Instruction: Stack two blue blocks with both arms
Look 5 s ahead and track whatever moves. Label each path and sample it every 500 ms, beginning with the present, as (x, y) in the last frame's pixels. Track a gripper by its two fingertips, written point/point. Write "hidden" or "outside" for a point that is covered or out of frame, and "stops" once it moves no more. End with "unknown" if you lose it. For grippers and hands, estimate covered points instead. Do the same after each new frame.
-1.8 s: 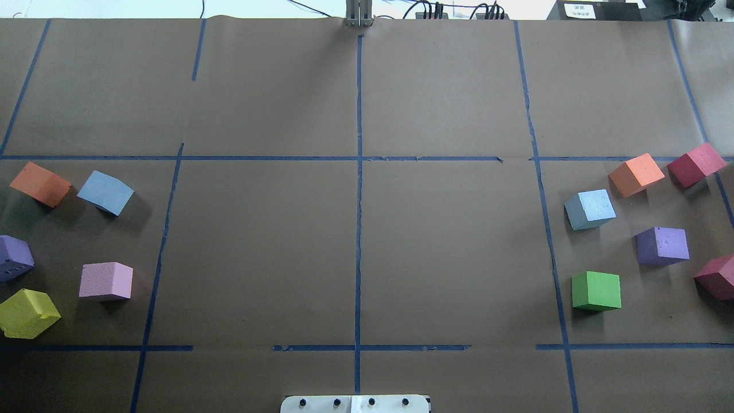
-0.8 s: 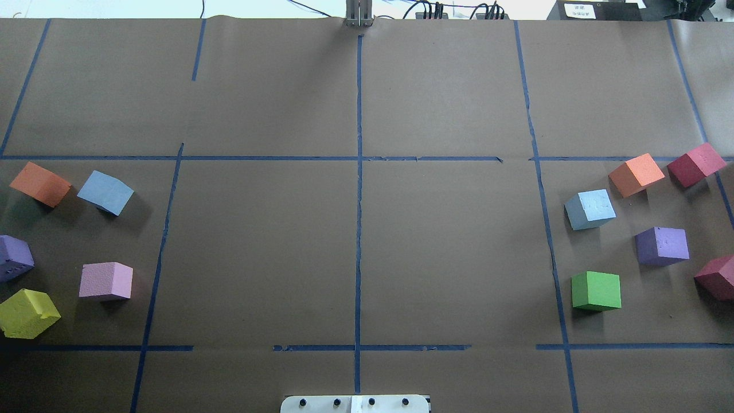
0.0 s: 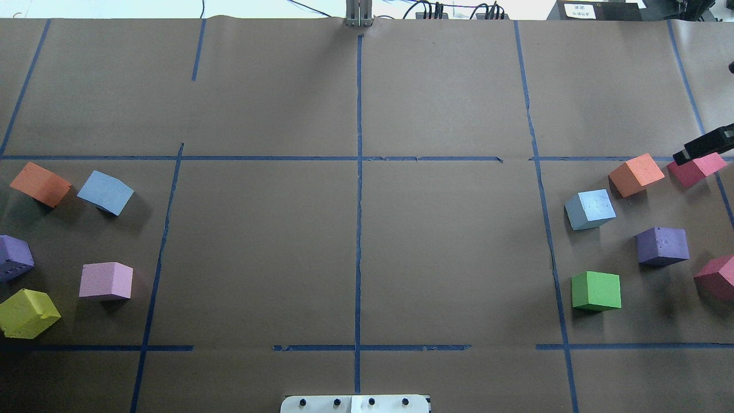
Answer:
light blue block: (589, 209) (589, 209) (589, 209) (589, 209) (589, 209) (575, 201) (542, 188) (430, 175) (374, 185) (359, 190) (359, 190)
robot's right gripper: (680, 161)/(718, 150) (622, 164)/(664, 159) (580, 185)/(621, 179) (576, 198)/(616, 191) (573, 211)/(612, 204) (570, 219)/(601, 212) (527, 196)/(552, 193) (416, 179)/(441, 179) (352, 190)/(376, 191) (342, 194)/(376, 195) (337, 173)/(379, 175)

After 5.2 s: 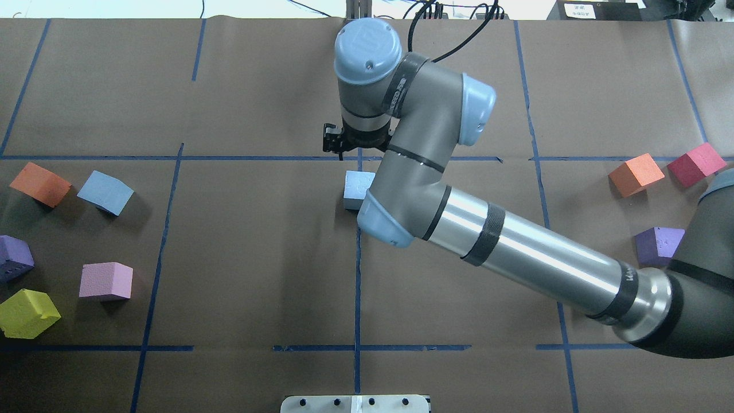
light blue block: (105, 193) (105, 193) (105, 193) (105, 193) (105, 193) (105, 193) (105, 193) (105, 193) (105, 193) (110, 191) (147, 167)
robot's left gripper: outside outside outside outside outside/(27, 168) (83, 172)/(116, 190) (85, 177)/(118, 195) (84, 182)/(117, 198) (87, 191)/(119, 207) (102, 191)/(124, 202) (138, 169)/(160, 175)
robot's right gripper: (346, 156)/(390, 157) (466, 123)/(511, 116) (646, 128)/(684, 110) outside outside stops

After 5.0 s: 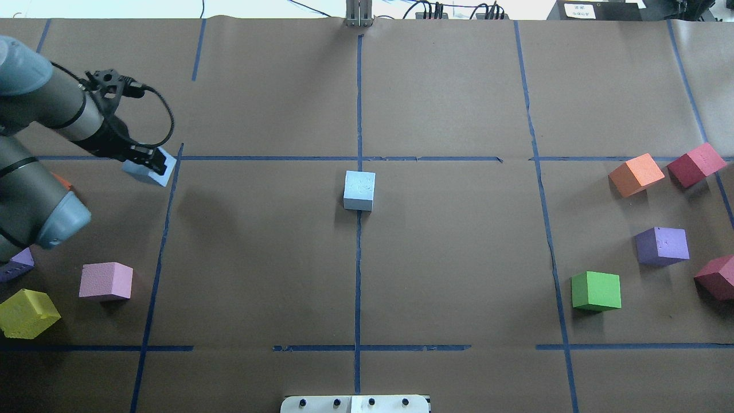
light blue block: (149, 165) (240, 162) (327, 172) (361, 176) stops
robot's left gripper: (143, 167)/(165, 172) (246, 162)/(271, 163) (326, 173)/(352, 176) (350, 179)/(375, 183) (350, 179)/(375, 182) (348, 179)/(373, 183) (343, 178)/(383, 183) (339, 168)/(384, 172) (283, 165)/(330, 171) (127, 162)/(171, 178) outside

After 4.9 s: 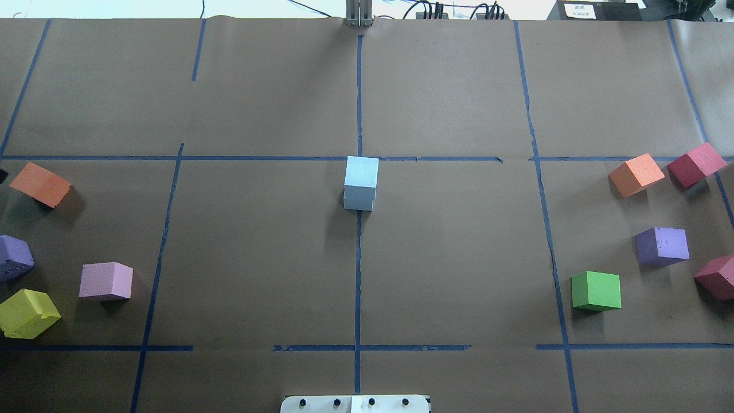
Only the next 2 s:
robot's left gripper: outside/(4, 182) outside outside outside outside

